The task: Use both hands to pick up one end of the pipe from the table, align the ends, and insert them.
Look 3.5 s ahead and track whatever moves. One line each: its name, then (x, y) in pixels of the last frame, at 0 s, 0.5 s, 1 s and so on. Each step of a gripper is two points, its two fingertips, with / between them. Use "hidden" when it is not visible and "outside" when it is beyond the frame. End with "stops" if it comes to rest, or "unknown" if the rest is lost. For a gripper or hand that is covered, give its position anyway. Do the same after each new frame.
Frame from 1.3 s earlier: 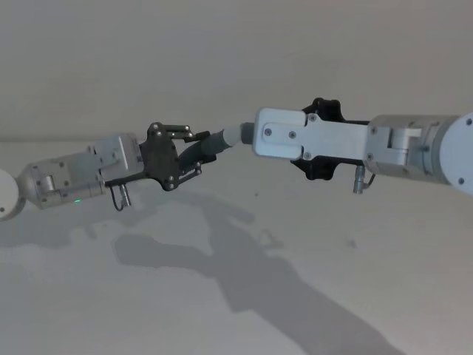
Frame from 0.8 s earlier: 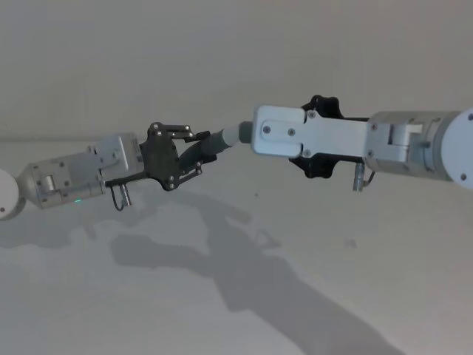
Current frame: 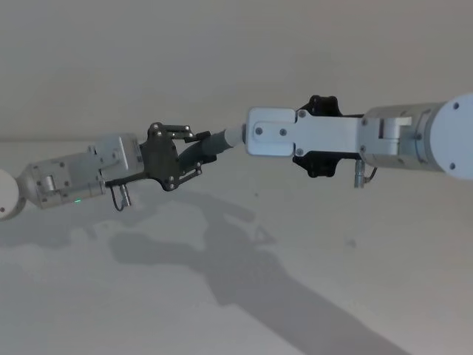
robot's right gripper: (286, 144)/(286, 129) (286, 140)/(285, 125) (283, 138)/(283, 124) (281, 133)/(281, 118) (281, 137)/(280, 122) (281, 139)/(280, 125) stops

